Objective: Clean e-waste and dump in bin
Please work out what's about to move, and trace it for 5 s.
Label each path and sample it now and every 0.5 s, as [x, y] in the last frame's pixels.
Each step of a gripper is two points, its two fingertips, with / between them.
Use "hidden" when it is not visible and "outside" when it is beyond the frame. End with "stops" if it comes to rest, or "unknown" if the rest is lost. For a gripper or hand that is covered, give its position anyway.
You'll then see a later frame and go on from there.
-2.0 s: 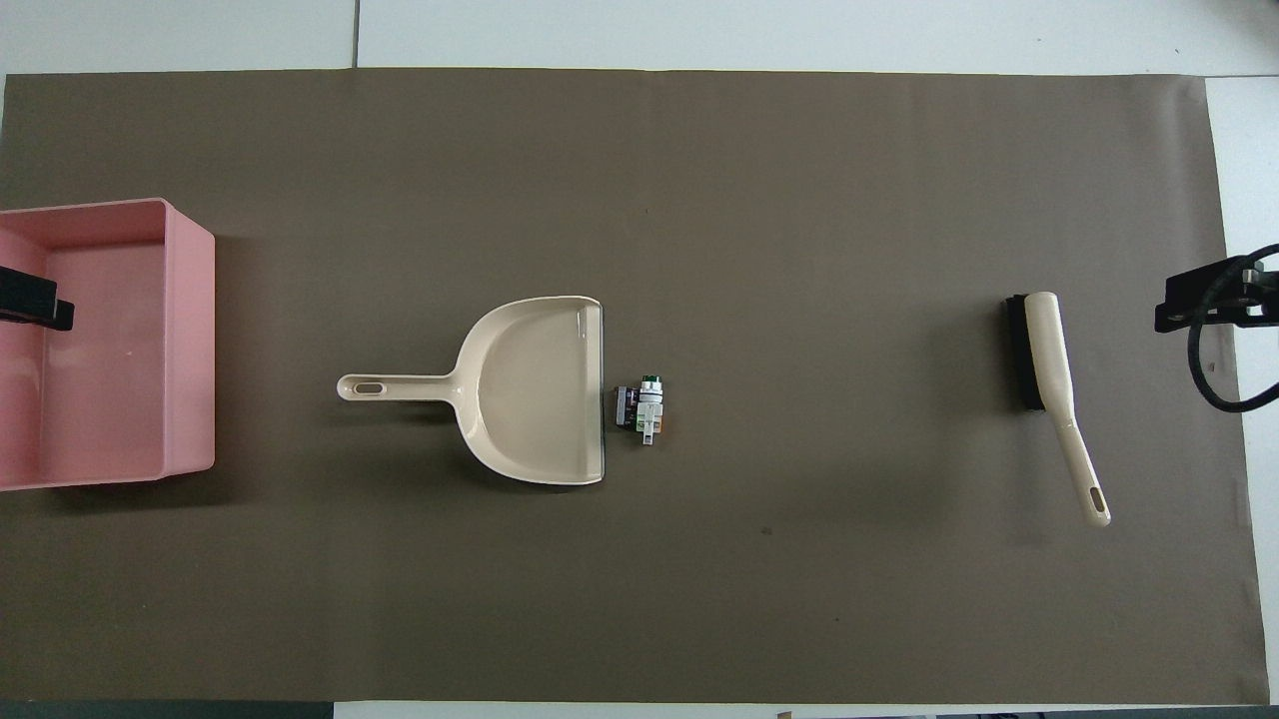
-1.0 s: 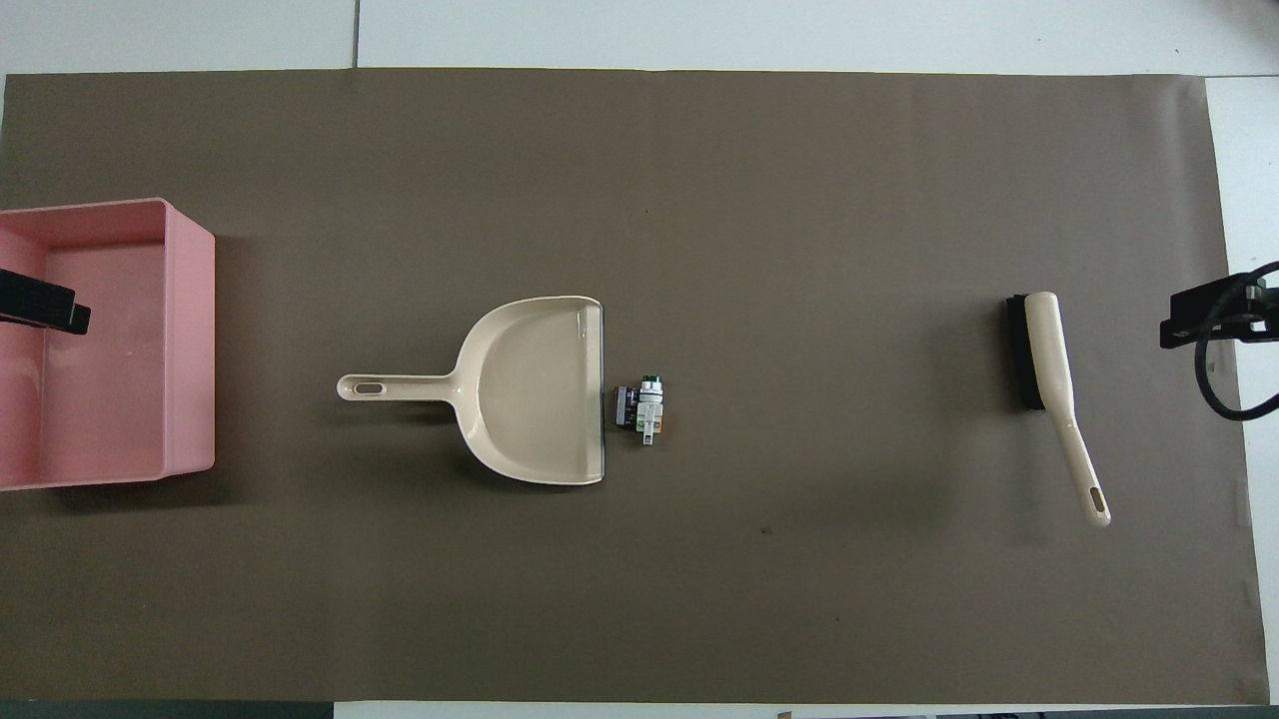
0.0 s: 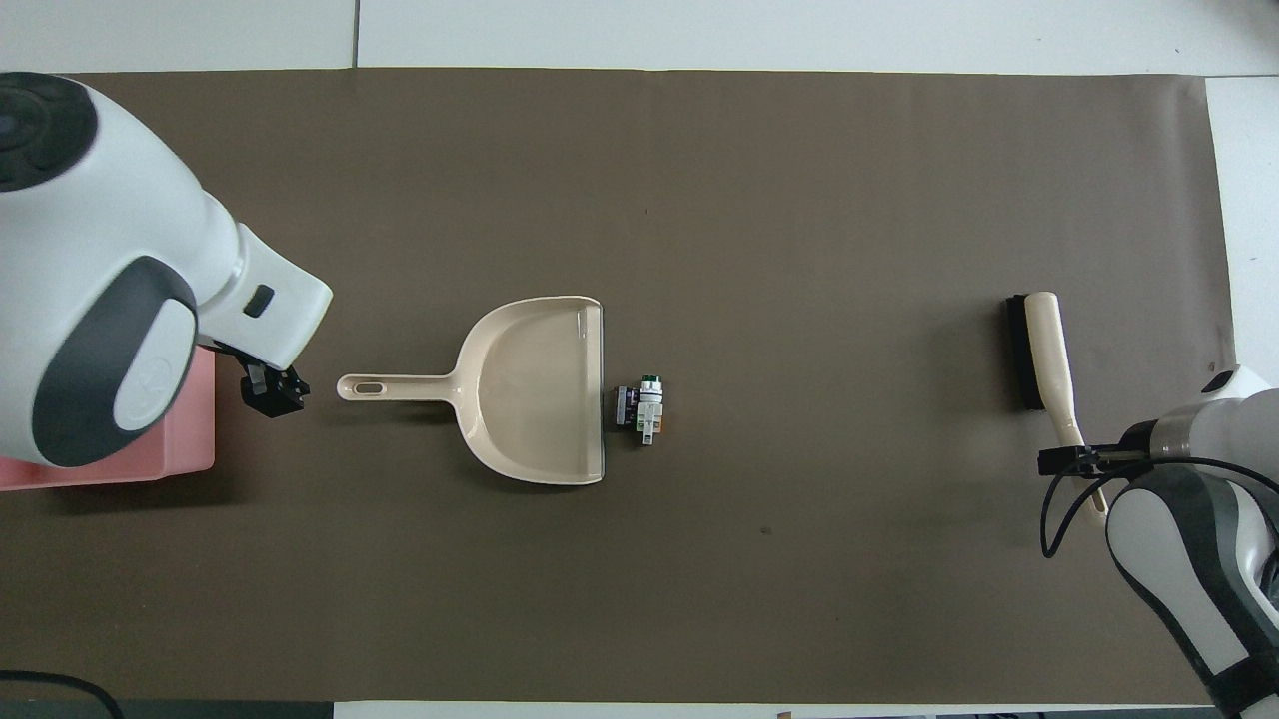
beige dustpan: [504, 389] [504, 389] [504, 389] [507, 369] [487, 363] [486, 385] [494, 395] [496, 395] [497, 389] [495, 375] [437, 357]
beige hand brush with black bristles: [1055, 395] [1055, 395] [1059, 395] [1052, 381] [944, 376] [815, 438] [718, 466] [613, 486] [569, 478] [615, 451] [901, 409]
black capacitor: [626, 405] [626, 405] [626, 405] [626, 399] [626, 399] [626, 399] [620, 399] [574, 395] hidden [498, 363] [432, 345]
white switch with green button: [649, 409] [649, 409] [649, 409] [649, 409] [649, 409] [649, 409] [644, 410] [598, 417] hidden [520, 409] [451, 391]
robot's left gripper: [292, 386]/[272, 308] [373, 419]/[364, 352] [420, 428]/[412, 368] [419, 399]/[414, 373] [388, 392]/[384, 365] [389, 399]/[389, 372] [399, 409]/[399, 383] [402, 408]/[401, 382] [412, 404]/[411, 379] [416, 398]/[414, 373] [343, 376]/[341, 349]
robot's right gripper: [1120, 465]/[1045, 464] [1113, 466]/[1047, 465] [1090, 461]/[1061, 460] [1079, 445]/[1057, 445] [948, 452]/[925, 452] [824, 505]/[802, 505] [733, 531]/[711, 532] [630, 552]/[609, 553] [555, 542]/[534, 544] [629, 523]/[606, 523] [922, 488]/[897, 487]

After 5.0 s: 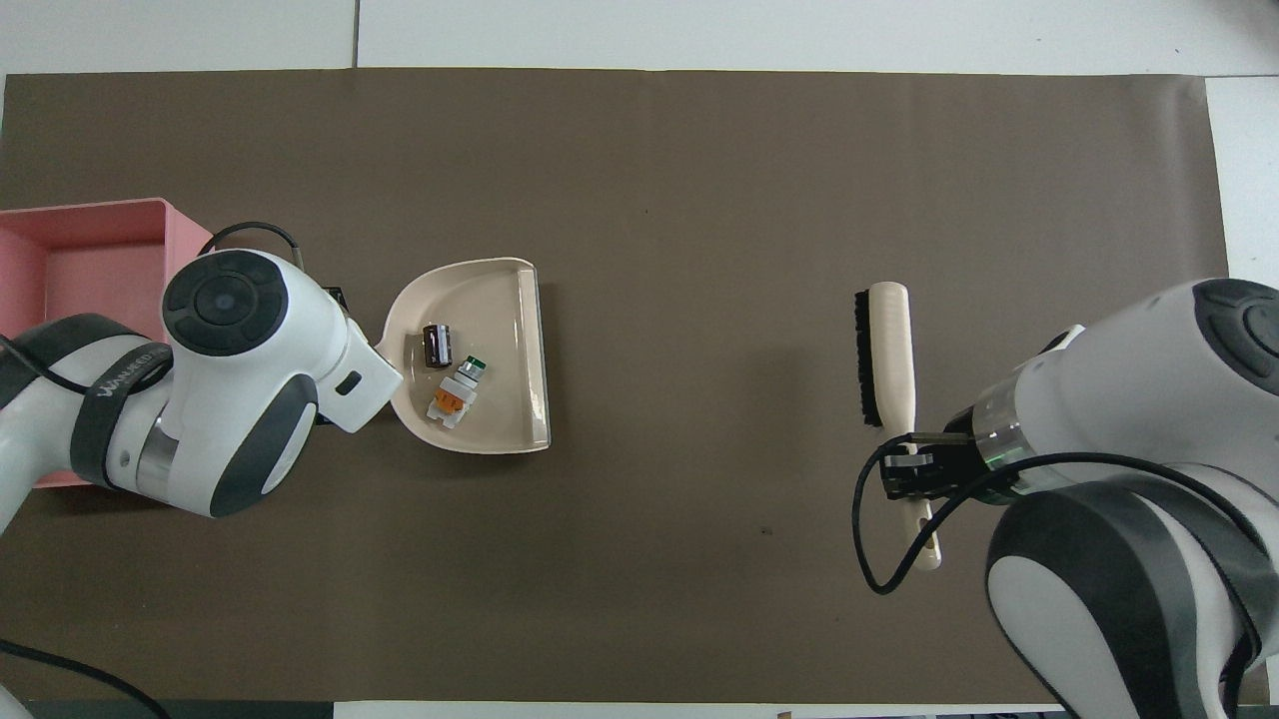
beige dustpan: [442, 357] [317, 341] [140, 320] [20, 326] [0, 346] [0, 343] [0, 340] [39, 336] [240, 372] [385, 384] [448, 387]
beige hand brush with black bristles: [895, 409] [1049, 401] [1065, 391] stops
black capacitor: [436, 346] [333, 323] [134, 311] hidden hidden hidden hidden hidden hidden hidden hidden
white switch with green button: [456, 391] [331, 379] [163, 364] [29, 369] [1, 358] [106, 355] hidden hidden hidden hidden hidden
robot's left gripper: [347, 377]/[345, 349] [203, 356]/[204, 327] [9, 342]/[6, 310] outside outside outside outside outside [109, 355]/[120, 324] [319, 379]/[323, 351] [359, 395]/[360, 369]
robot's right gripper: [914, 490]/[889, 488] [1086, 474]/[1062, 475] [1113, 455]/[1091, 457] [1095, 454]/[1074, 455] [1122, 444]/[1065, 447] [1253, 359]/[1149, 357] outside/[1258, 329] outside/[1233, 327] outside/[1231, 327] outside/[1220, 329] outside/[1217, 329]

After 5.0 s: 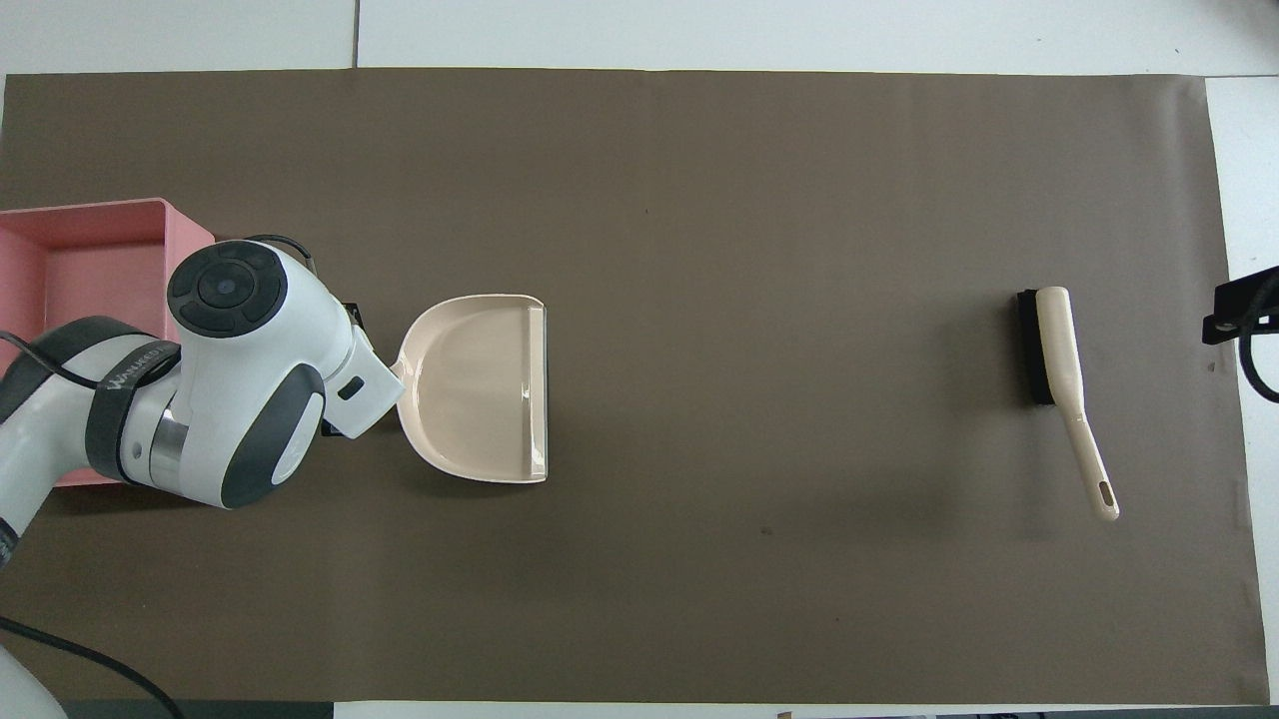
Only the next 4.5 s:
robot's left gripper: [359, 395]/[360, 368] [348, 400]/[340, 352] [242, 418]/[185, 364] [152, 382]/[64, 361] [52, 330]/outside [25, 355]/outside [30, 355]/outside [42, 346]/outside [75, 341]/outside [94, 342]/outside
robot's right gripper: outside/[1217, 329] outside/[1159, 316] stops

